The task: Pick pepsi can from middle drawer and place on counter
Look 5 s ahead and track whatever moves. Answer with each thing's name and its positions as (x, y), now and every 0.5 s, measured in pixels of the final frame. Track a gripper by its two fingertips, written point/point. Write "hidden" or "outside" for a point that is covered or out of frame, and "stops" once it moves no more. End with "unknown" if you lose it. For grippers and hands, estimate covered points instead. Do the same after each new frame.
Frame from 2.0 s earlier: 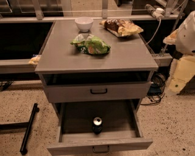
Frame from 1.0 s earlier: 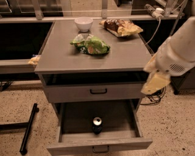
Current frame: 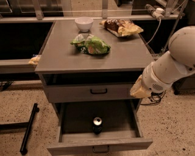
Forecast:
robot gripper: (132, 95)/(130, 93) (129, 106)/(128, 104) (120, 115)/(119, 112) (114, 117)/(114, 114) (113, 120)/(113, 118) (110, 124)/(110, 121) (105, 126)/(105, 123) (102, 128)/(102, 121) (100, 134)/(101, 115) (99, 133)/(100, 113) (98, 133)/(99, 111)

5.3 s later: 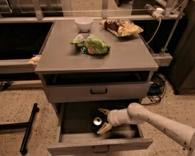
blue pepsi can: (97, 125) (98, 125) (98, 125) (105, 122) (111, 118) (117, 111) (118, 105) (121, 96) (122, 80) (124, 61) (124, 53)
robot gripper: (97, 133)/(98, 109) (95, 130)/(96, 115) (95, 129)/(97, 116) (102, 127)/(103, 113) (109, 124)/(110, 110) (115, 116)/(115, 102) (116, 111)/(116, 96) (118, 101)/(118, 86) (119, 85)/(120, 68) (119, 66)/(122, 47) (119, 58)/(123, 39)

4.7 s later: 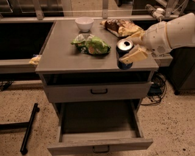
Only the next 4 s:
blue pepsi can: (125, 54) (124, 51) (122, 46) (122, 46) (123, 48) (123, 49) stops
robot gripper: (119, 60)/(123, 41) (119, 56)/(122, 38) (117, 49)/(120, 34) (117, 48)/(121, 35) (117, 49)/(122, 37) (118, 50)/(122, 38) (118, 51)/(122, 39) (118, 54)/(124, 38) (119, 58)/(126, 36)

